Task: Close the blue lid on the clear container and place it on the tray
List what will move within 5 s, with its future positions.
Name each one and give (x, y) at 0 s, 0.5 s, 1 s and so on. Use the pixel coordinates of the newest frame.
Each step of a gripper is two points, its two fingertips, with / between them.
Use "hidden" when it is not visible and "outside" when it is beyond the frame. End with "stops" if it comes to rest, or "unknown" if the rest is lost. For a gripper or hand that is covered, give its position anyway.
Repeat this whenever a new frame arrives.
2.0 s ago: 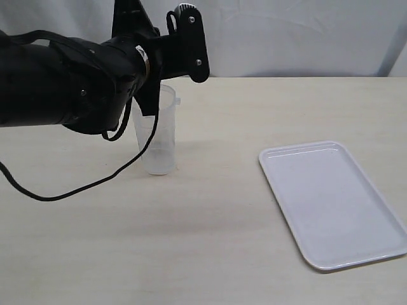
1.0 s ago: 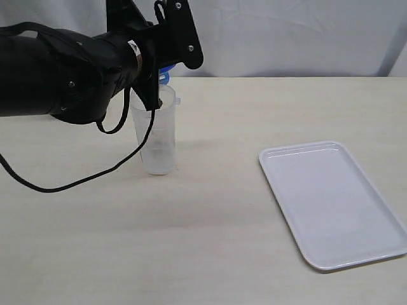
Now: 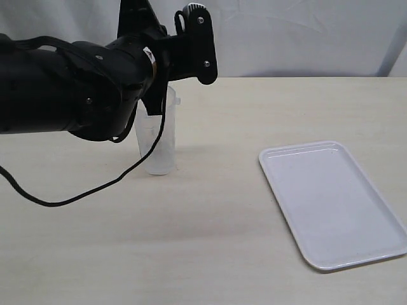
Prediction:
robot's left gripper: (160, 36)/(162, 42) (159, 44)/(160, 50) (155, 68)/(156, 74) (165, 67)/(166, 74) (165, 72)/(167, 78) (157, 95)/(158, 101) (158, 105)/(159, 111) (158, 107)/(159, 113) (160, 96)/(161, 102) (158, 103)/(160, 109) (158, 109)/(159, 115)

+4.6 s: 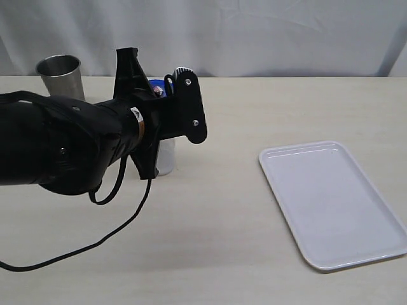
robot's left gripper: (158, 104)/(159, 110) (158, 110)/(158, 116) (161, 112)/(161, 118) (157, 111)/(157, 117) (141, 97)/(146, 126) (123, 59)/(141, 92) (110, 37)/(113, 38) outside (38, 33)/(40, 34) outside (87, 108)/(88, 109)

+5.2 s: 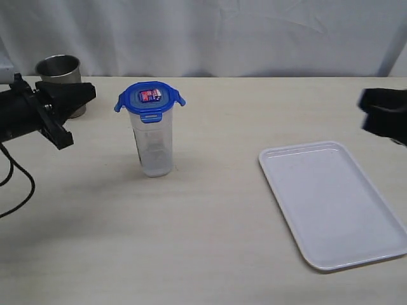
robot's left gripper: (95, 88)/(96, 89) (108, 89)/(109, 90) (126, 98)/(127, 99) (128, 108)/(129, 109) (108, 101)/(109, 102) (121, 102)/(122, 103) (122, 105)/(122, 106) (88, 132)/(89, 133) (111, 130)/(136, 165) (124, 132)/(152, 166) (140, 127)/(165, 158)
robot's right gripper: (352, 103)/(355, 104) (185, 107)/(187, 107) (176, 136)/(178, 135) (178, 132)/(180, 131) (178, 132)/(180, 131) (178, 134)/(179, 134) (177, 136)/(179, 135) (179, 135)/(181, 135) (190, 140)/(192, 139) stops

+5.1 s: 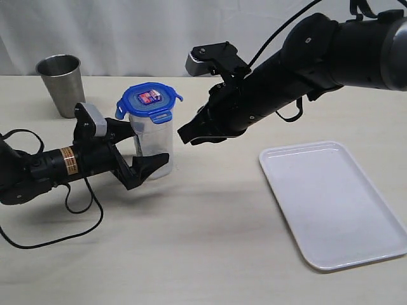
blue lid: (149, 98) (149, 98) (149, 98) (153, 104) (145, 110) (135, 113) (131, 111) (127, 112) (125, 113) (126, 113) (128, 114)
clear plastic container: (153, 137) (153, 137) (153, 137) (157, 143) (150, 147) (142, 149) (139, 148) (137, 148) (136, 149) (137, 149) (139, 150)
robot's left gripper: (146, 127)/(170, 158) (155, 122)/(179, 154) (155, 122)/(178, 152) (162, 131)/(179, 154) (156, 139)/(161, 170) (155, 139)/(160, 170) (154, 139)/(158, 170) (153, 139)/(158, 170) (155, 141)/(159, 172) stops
robot's right gripper: (191, 140)/(193, 140) (191, 140)/(193, 140) (185, 105)/(193, 102) (160, 49)/(187, 48) (163, 109)/(188, 108) (145, 114)/(170, 117) (145, 116)/(162, 118) (140, 121)/(156, 124) (136, 127)/(151, 132) (137, 134)/(152, 139) (140, 134)/(154, 139)

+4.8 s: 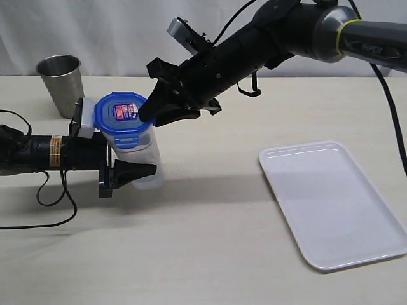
blue lid: (125, 113) (134, 114) (142, 114) (142, 114) (142, 114) (142, 114) (140, 118) (136, 114) stops
clear plastic container: (137, 149) (143, 151) (147, 154) (147, 154) (147, 154) (147, 154) (146, 155) (143, 151) stops
robot's left gripper: (156, 141)/(160, 172) (161, 144)/(164, 174) (163, 147)/(166, 177) (162, 147)/(166, 176) (162, 147)/(166, 176) (162, 147)/(166, 176) (162, 146)/(166, 175) stops
robot's right gripper: (136, 132)/(150, 138) (144, 130)/(165, 133) (151, 123)/(179, 122) (148, 91)/(167, 79) (150, 125)/(157, 98) (147, 139)/(153, 112) (144, 150)/(146, 123) (142, 149)/(140, 128) (139, 150)/(138, 129) (138, 158)/(137, 131) (140, 162)/(138, 131)

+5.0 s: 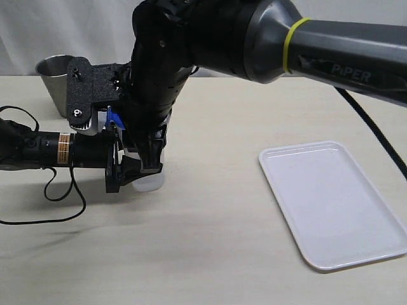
blue lid: (136, 114) (136, 117) (137, 118) (136, 115) (135, 110) (136, 113) (139, 119) (139, 121) (133, 121) (131, 121) (147, 136)
clear plastic container: (142, 150) (143, 155) (143, 157) (143, 153) (142, 148) (142, 151) (145, 156) (145, 158) (141, 157) (139, 155) (150, 153)
robot's left gripper: (159, 145)/(164, 173) (161, 150)/(163, 179) (162, 152)/(162, 183) (161, 148)/(163, 178) (158, 144)/(163, 172) (158, 143)/(162, 174) (162, 149)/(162, 182) (162, 149)/(162, 182) (160, 150)/(161, 183) (155, 148)/(156, 180) (162, 135)/(163, 174)
robot's right gripper: (140, 162)/(138, 131) (143, 163)/(144, 128) (138, 150)/(141, 126) (146, 155)/(145, 131) (147, 148)/(146, 124) (139, 154)/(139, 126) (117, 120)/(137, 103) (152, 118)/(174, 119) (144, 127)/(159, 131) (137, 124)/(149, 130) (139, 90)/(154, 77)

